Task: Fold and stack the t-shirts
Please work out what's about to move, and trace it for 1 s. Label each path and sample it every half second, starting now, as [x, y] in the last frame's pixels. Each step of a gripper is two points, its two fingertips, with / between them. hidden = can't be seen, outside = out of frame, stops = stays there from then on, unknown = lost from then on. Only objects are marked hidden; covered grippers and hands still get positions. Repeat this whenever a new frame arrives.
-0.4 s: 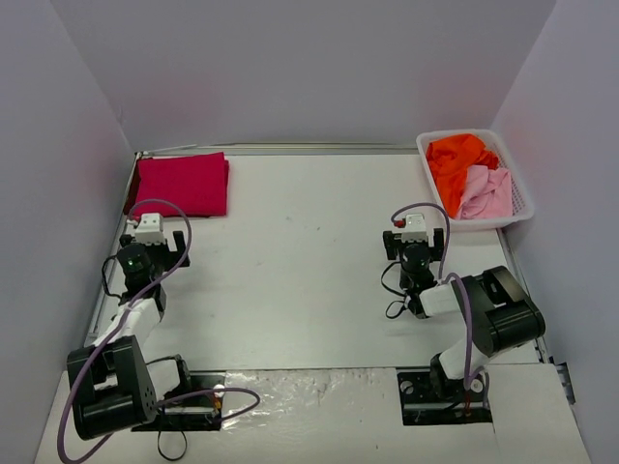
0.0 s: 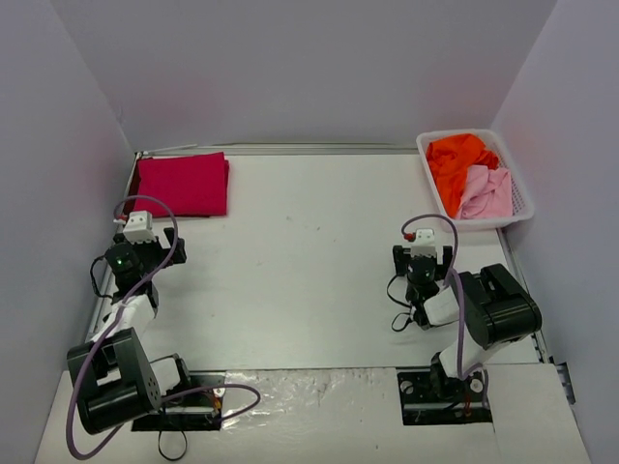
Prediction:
robot's right gripper: [409, 255]/[444, 255] [411, 254]/[445, 256] [415, 243]/[449, 248]

